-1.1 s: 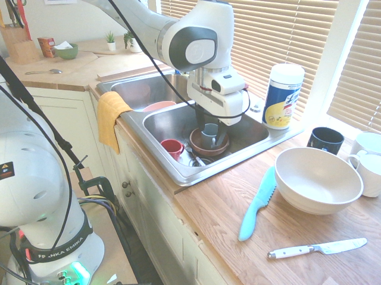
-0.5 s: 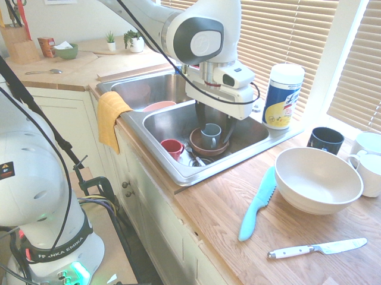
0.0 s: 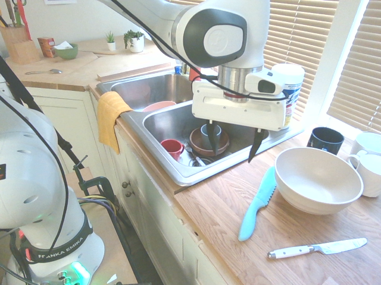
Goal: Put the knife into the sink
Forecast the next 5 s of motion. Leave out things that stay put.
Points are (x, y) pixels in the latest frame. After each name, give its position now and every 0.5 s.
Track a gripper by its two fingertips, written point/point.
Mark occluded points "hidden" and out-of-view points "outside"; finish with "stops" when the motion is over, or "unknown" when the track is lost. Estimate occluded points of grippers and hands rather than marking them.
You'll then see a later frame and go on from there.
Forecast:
light blue plastic knife: (258, 202) (258, 202) (258, 202) (256, 202) (255, 201) (254, 201) (254, 200) (261, 176) (260, 156) (248, 123) (223, 105)
gripper: (250, 160)/(219, 153) (260, 195)/(228, 185) (265, 213)/(233, 201) (271, 211)/(240, 199) (267, 208)/(244, 199) (262, 206)/(249, 202) (258, 204)/(252, 201) (262, 179)/(257, 176) (263, 156)/(257, 154) (254, 128)/(248, 127) (227, 108)/(224, 107)

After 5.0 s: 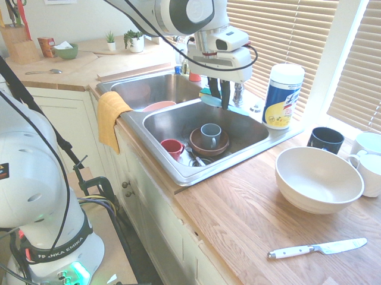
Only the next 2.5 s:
light blue plastic knife: (223, 105) (210, 122) (205, 138) (207, 150) hidden hidden
gripper: (227, 108)/(224, 107) (209, 123)/(207, 122) (203, 141)/(201, 139) (207, 153)/(205, 151) (209, 164)/(207, 162) (207, 170)/(205, 168)

